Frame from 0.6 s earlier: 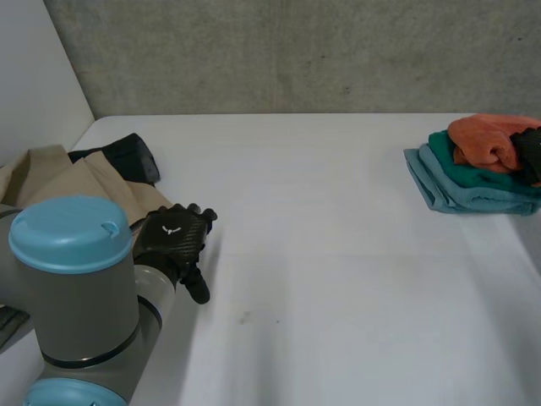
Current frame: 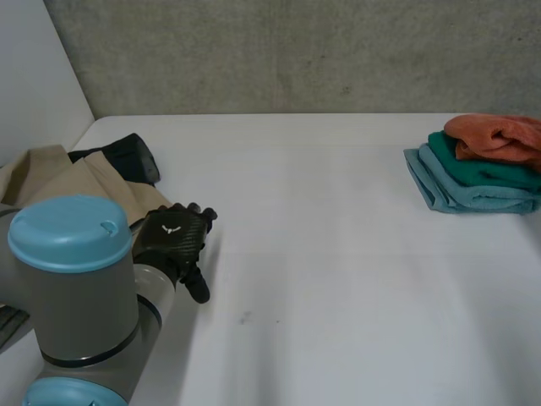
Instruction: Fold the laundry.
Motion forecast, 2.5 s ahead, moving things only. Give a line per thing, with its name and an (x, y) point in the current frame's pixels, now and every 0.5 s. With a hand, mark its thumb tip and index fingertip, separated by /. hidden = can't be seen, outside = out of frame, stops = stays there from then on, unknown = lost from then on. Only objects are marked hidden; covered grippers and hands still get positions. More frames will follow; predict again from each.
tan shorts: (78, 218) (78, 218) (79, 219) (129, 235) (201, 259) (201, 261)
left black-gloved robot hand: (202, 299)/(213, 216) (96, 270)/(106, 192) (57, 250)/(66, 190) (142, 248)/(154, 186) (210, 248)/(221, 159) (125, 231)/(127, 145)
right black-gloved robot hand: outside (341, 295)/(308, 219) (348, 300)/(314, 225) (372, 287)/(341, 213) (372, 275)/(344, 199) (335, 298)/(302, 220)

